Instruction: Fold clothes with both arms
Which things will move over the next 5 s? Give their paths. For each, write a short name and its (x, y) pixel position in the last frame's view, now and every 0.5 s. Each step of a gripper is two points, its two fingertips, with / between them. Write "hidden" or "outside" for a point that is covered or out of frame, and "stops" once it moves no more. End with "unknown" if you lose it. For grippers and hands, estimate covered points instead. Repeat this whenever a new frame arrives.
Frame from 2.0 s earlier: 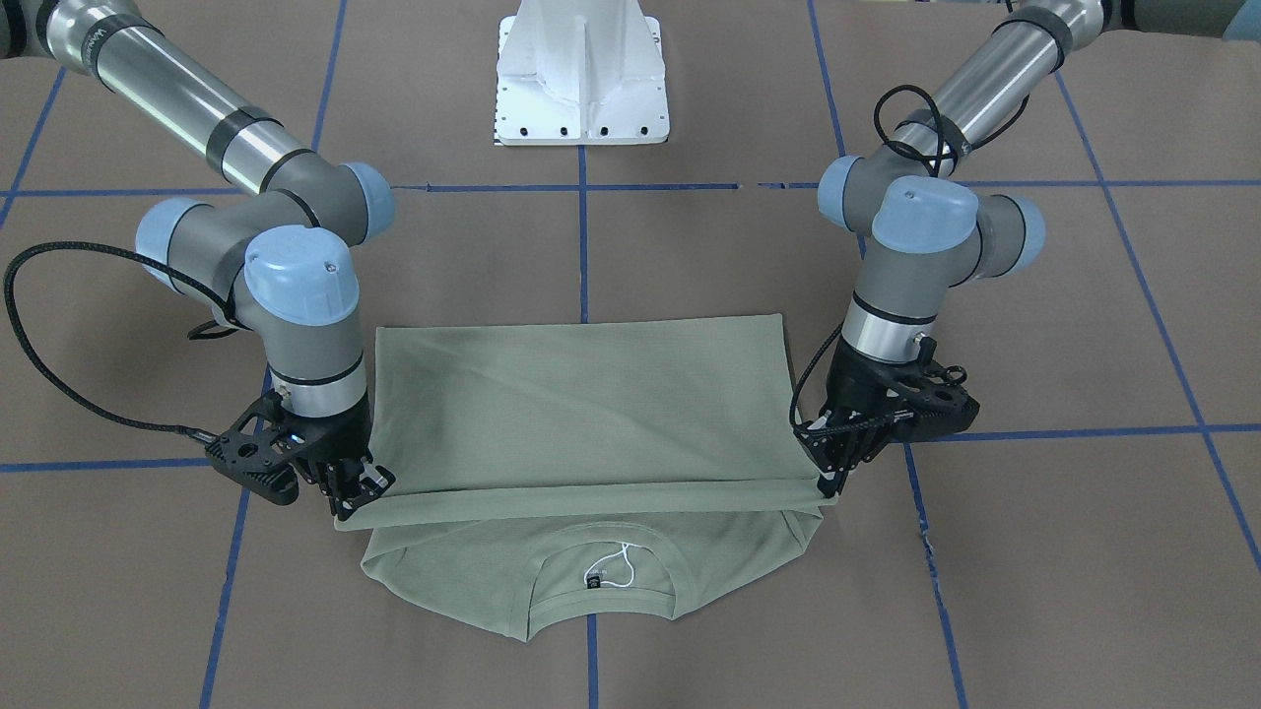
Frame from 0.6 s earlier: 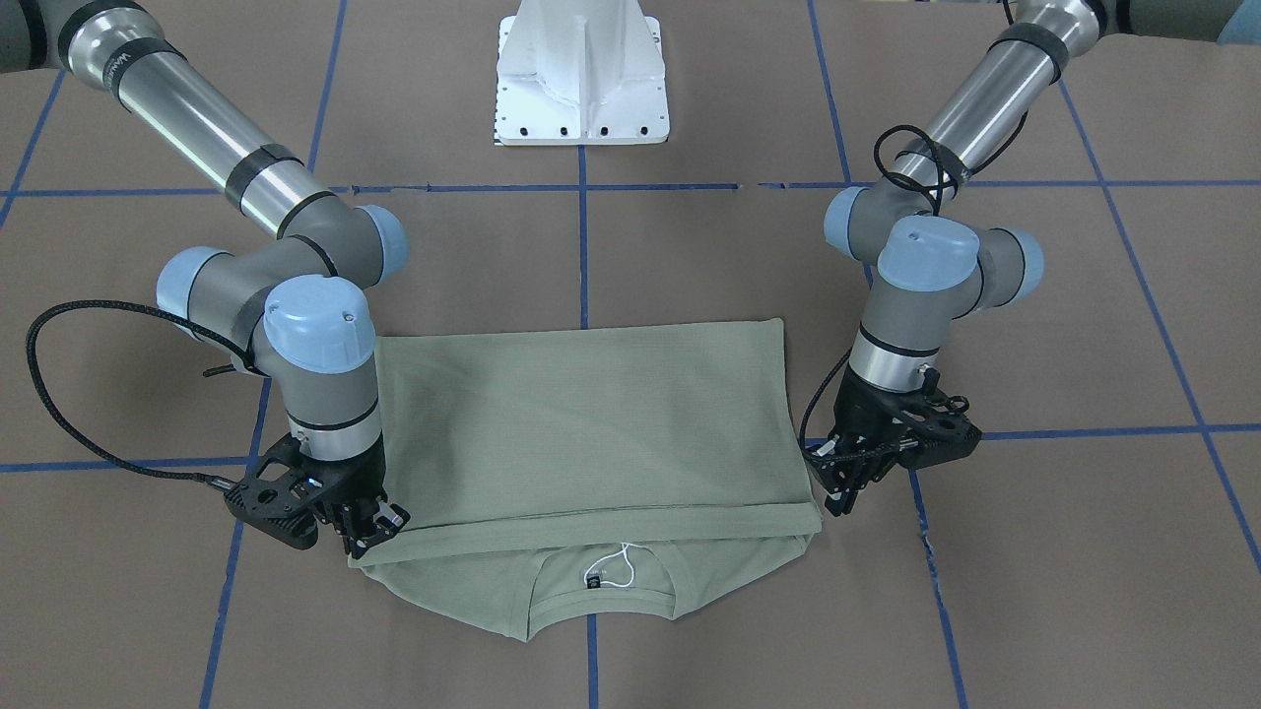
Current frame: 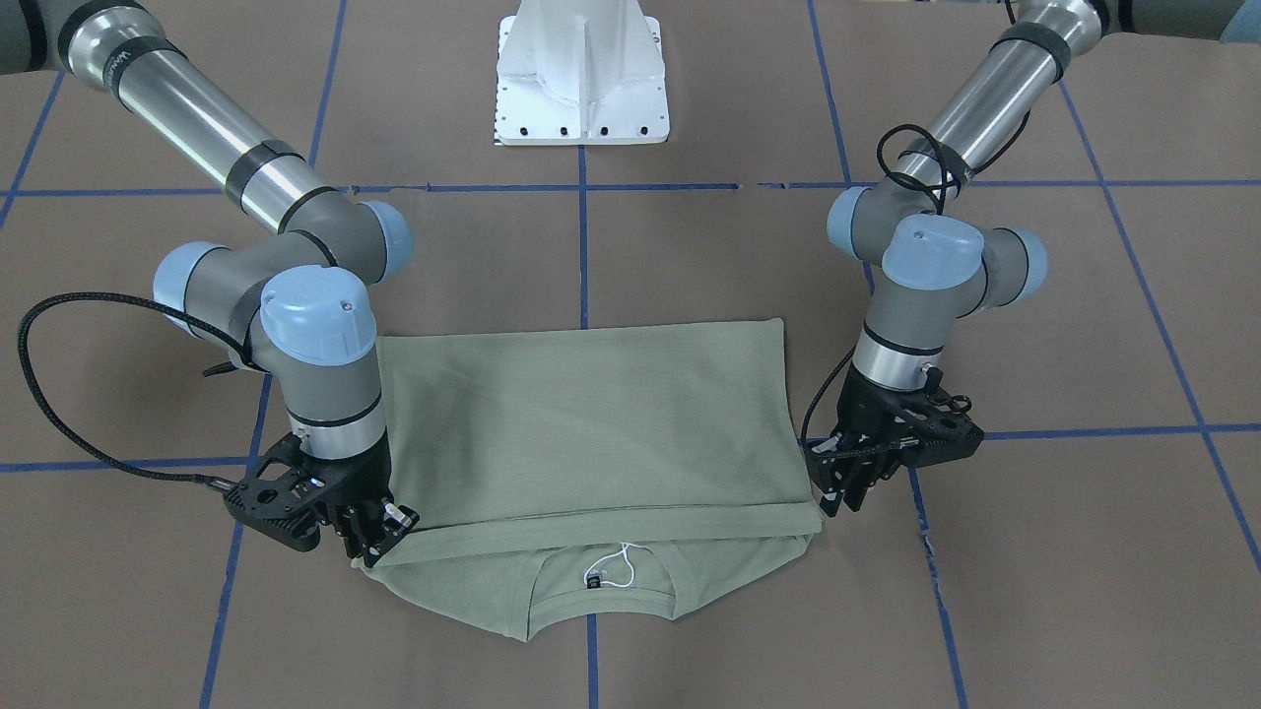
olive green T-shirt: (585, 465) (585, 465) (585, 465) (585, 465) (583, 462) (577, 452) (570, 442) (550, 408) (508, 334) (469, 266) (468, 262)
robot's left gripper: (850, 509)/(828, 514) (847, 507)/(825, 512) (849, 506)/(827, 511) (849, 506)/(827, 511) (850, 506)/(828, 511) (850, 506)/(829, 511) (845, 504)/(824, 509) (827, 463)/(805, 465) (789, 378)/(768, 379) (763, 333)/(743, 334) (746, 319)/(726, 320)
robot's right gripper: (373, 556)/(359, 549) (367, 493)/(343, 482) (379, 384)/(352, 370) (388, 356)/(359, 341) (393, 354)/(366, 340) (391, 349)/(377, 342) (385, 338)/(384, 337) (369, 240)/(367, 240) (382, 129)/(381, 129) (403, 66)/(401, 65) (418, 45)/(387, 27)

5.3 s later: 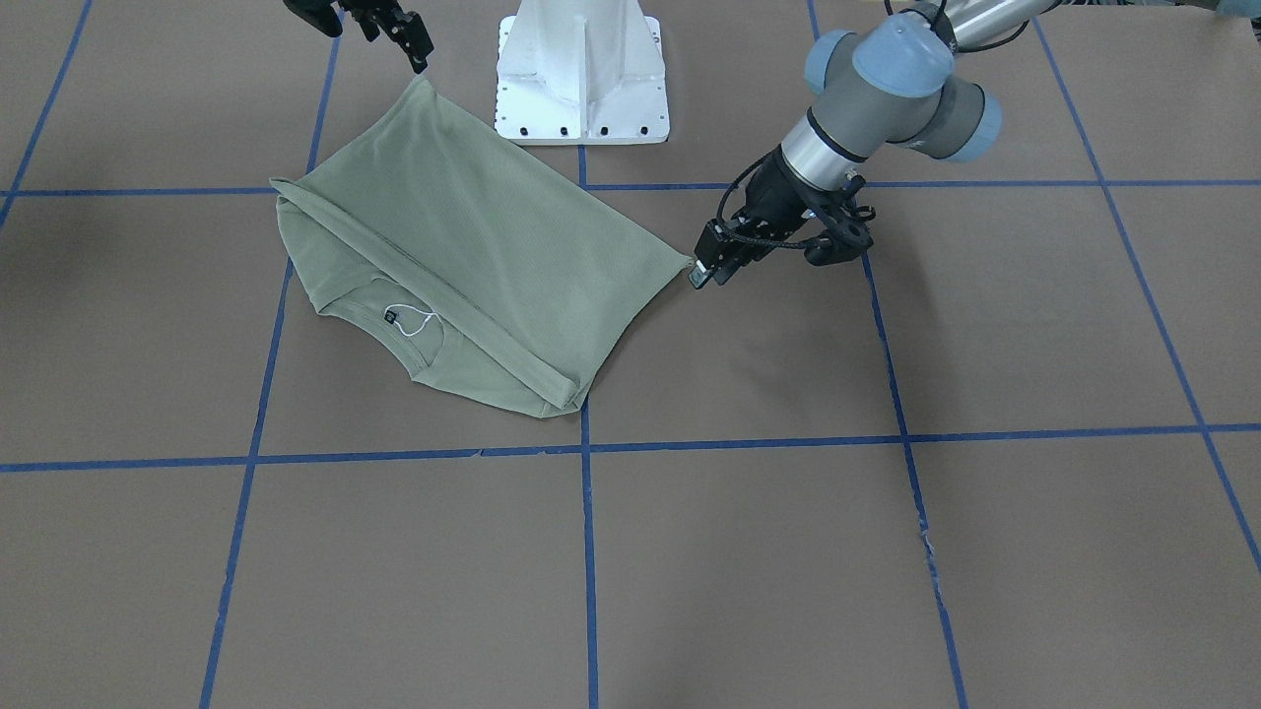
olive green T-shirt: (467, 260) (467, 260) (467, 260) (467, 260) (467, 260) (474, 263) (491, 271) (529, 316) (578, 379) (596, 404) (597, 406)
robot's left gripper: (719, 290)/(698, 292) (685, 231)/(661, 238) (685, 231)/(660, 239) (688, 242)/(663, 250) (689, 251)/(664, 259) (688, 259)/(663, 267) (685, 276)/(682, 277) (741, 377)/(739, 377) (753, 526)/(751, 527) (743, 568)/(730, 572) (755, 456)/(737, 457)
robot's right gripper: (422, 68)/(378, 39) (407, 170)/(366, 143) (389, 237)/(342, 210) (386, 242)/(339, 215) (385, 245)/(338, 217) (384, 247)/(337, 219) (384, 247)/(337, 219) (384, 248)/(337, 220) (382, 250)/(335, 222) (412, 255)/(364, 228) (485, 276)/(427, 258)

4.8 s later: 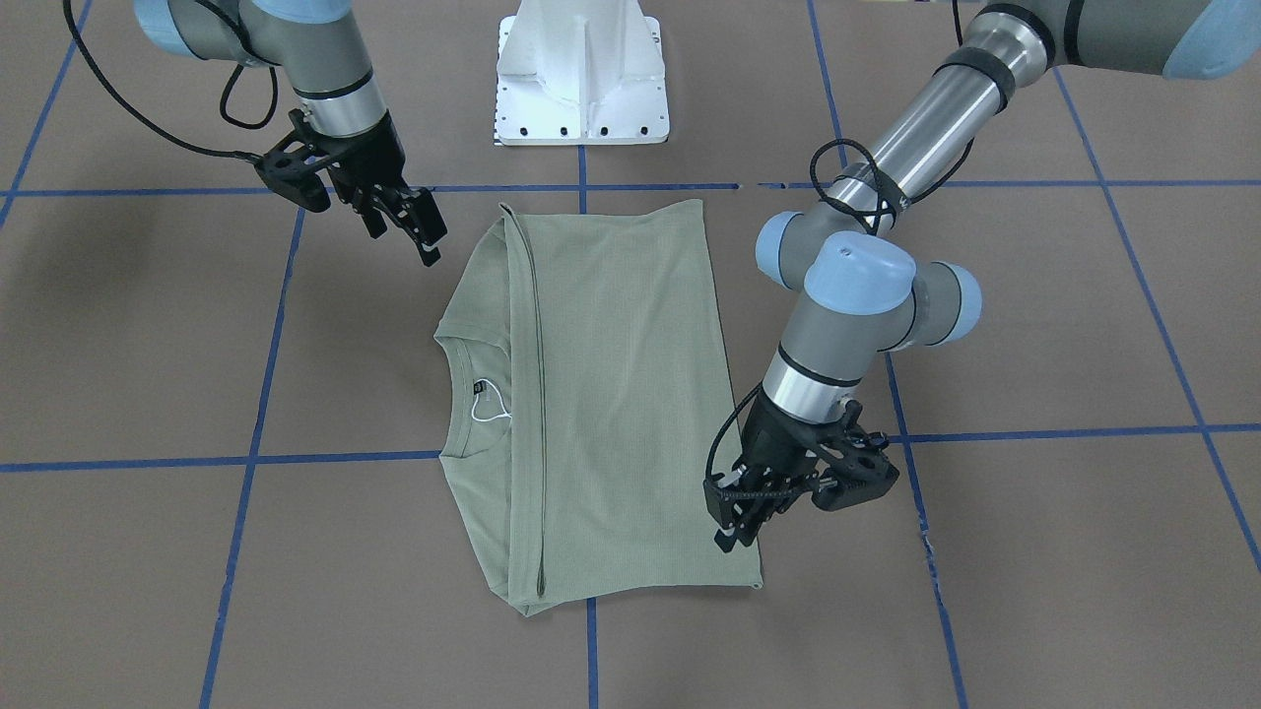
robot's left gripper: (743, 519)/(724, 523) (764, 431)/(746, 432) (771, 426)/(754, 427) (776, 425)/(758, 426) (776, 425)/(758, 426) (776, 424)/(757, 425) (774, 420)/(755, 422) (782, 401)/(763, 402) stops
robot's right gripper: (453, 270)/(402, 245) (509, 270)/(444, 261) (529, 258)/(465, 264) (535, 248)/(473, 258) (521, 244)/(460, 253) (449, 247)/(385, 257) (448, 250)/(382, 260) (527, 277)/(462, 289) (533, 299)/(470, 310) (467, 318)/(400, 326) (385, 301)/(314, 316)

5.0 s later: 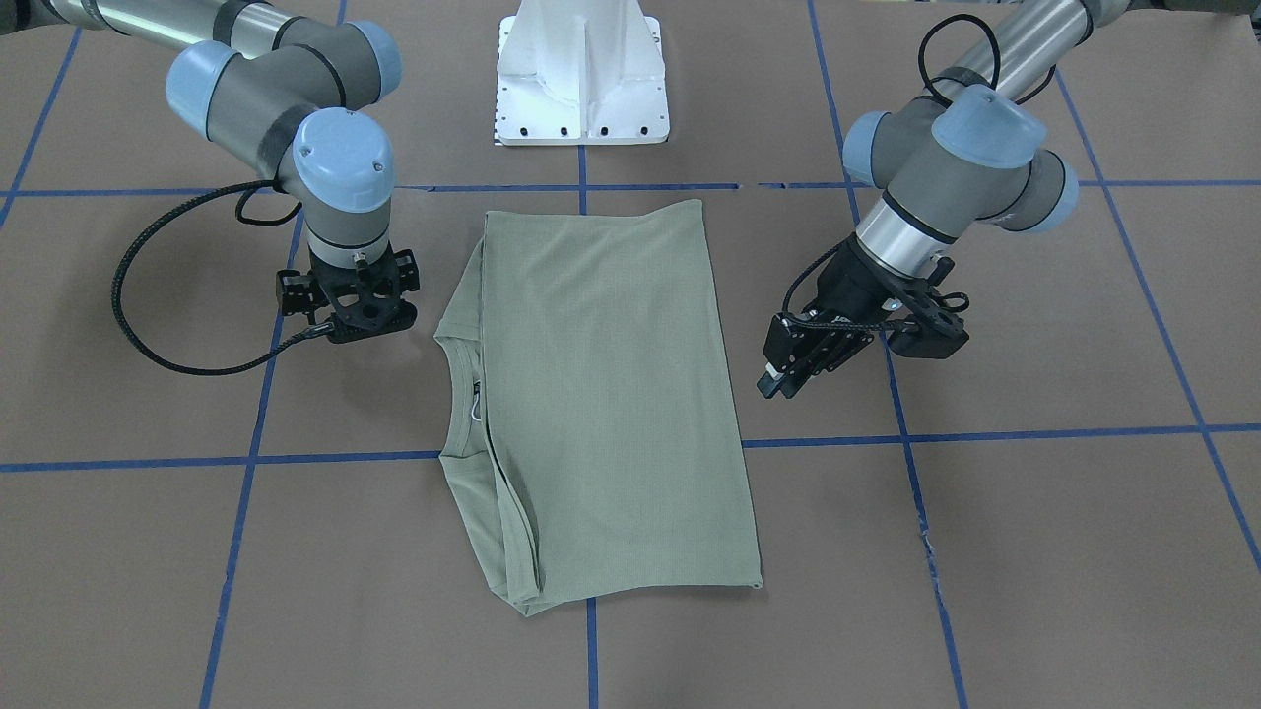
robot's left gripper: (782, 395)/(764, 395) (785, 394)/(766, 394) (788, 393)/(769, 393) (789, 393)/(771, 393) (793, 387)/(775, 387) (792, 379)/(773, 379) stops
robot's right gripper: (389, 303)/(317, 317) (460, 367)/(387, 383) (511, 449)/(437, 467) (515, 485)/(442, 503) (468, 520)/(392, 539) (465, 509)/(385, 525) (495, 393)/(423, 388) (505, 291)/(449, 273) (512, 246)/(467, 226) (516, 234)/(472, 212) (507, 234)/(484, 223)

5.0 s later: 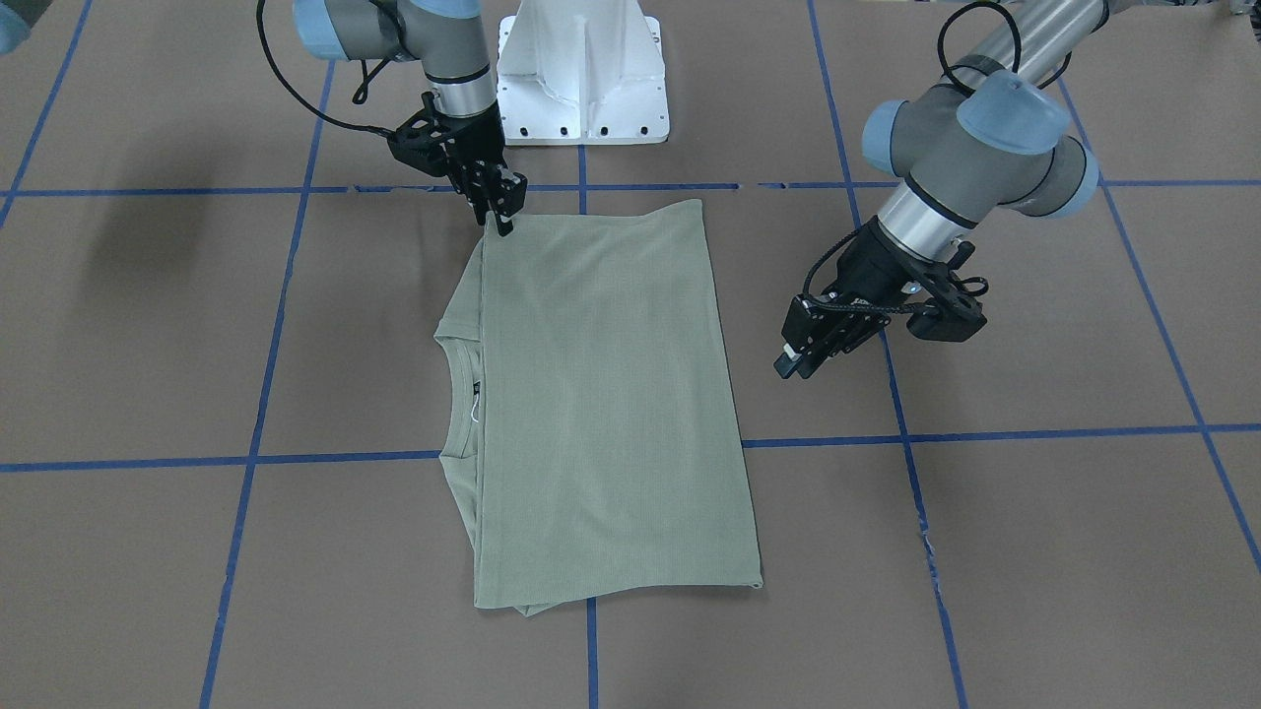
robot's left gripper: (799, 376)/(780, 376) (799, 373)/(781, 372) (800, 372)/(782, 372) (800, 371)/(781, 371) (799, 343)/(781, 344) (736, 255)/(720, 259) (697, 209)/(680, 215) (698, 208)/(680, 215) (696, 205)/(678, 212) (690, 200)/(673, 207) (678, 203)/(675, 204)
robot's right gripper: (505, 235)/(484, 224) (499, 240)/(482, 232) (495, 239)/(486, 234) (493, 233)/(491, 232) (485, 223)/(483, 222) (480, 216)/(478, 215) stops

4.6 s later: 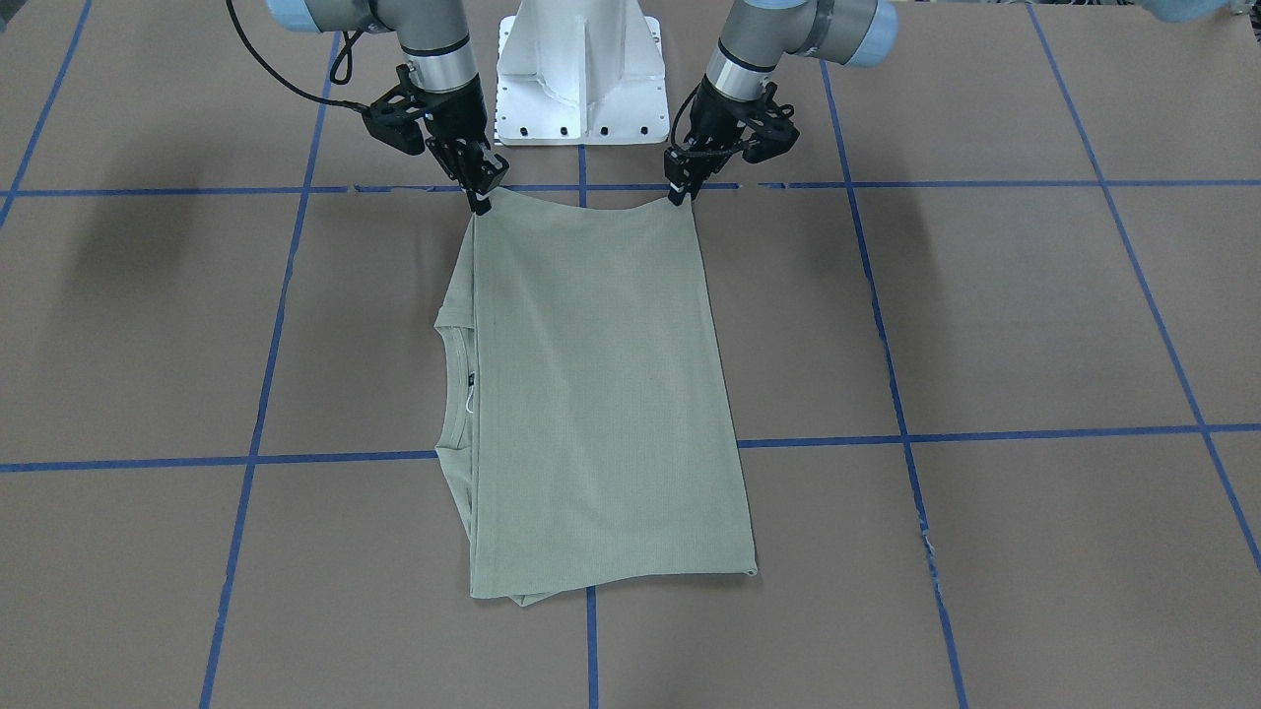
olive green T-shirt: (593, 396) (590, 391) (588, 386) (582, 375) (574, 362) (570, 362) (571, 381) (571, 392) stops
robot's left gripper: (687, 200)/(671, 206) (678, 204)/(677, 205) (672, 183)/(671, 183) (648, 111)/(646, 112) (642, 131)/(641, 131) (675, 266)/(674, 266) (684, 334)/(683, 334) (692, 379)/(690, 379) (731, 466)/(719, 471) (807, 523)/(785, 530) (882, 478)/(856, 478)
robot's right gripper: (483, 212)/(481, 211) (482, 212)/(481, 211) (477, 190)/(475, 189) (476, 136)/(474, 135) (464, 178)/(462, 177) (453, 290)/(451, 289) (462, 374)/(460, 372) (468, 406)/(466, 404) (454, 482)/(450, 479) (378, 565)/(325, 538) (202, 536)/(135, 516)

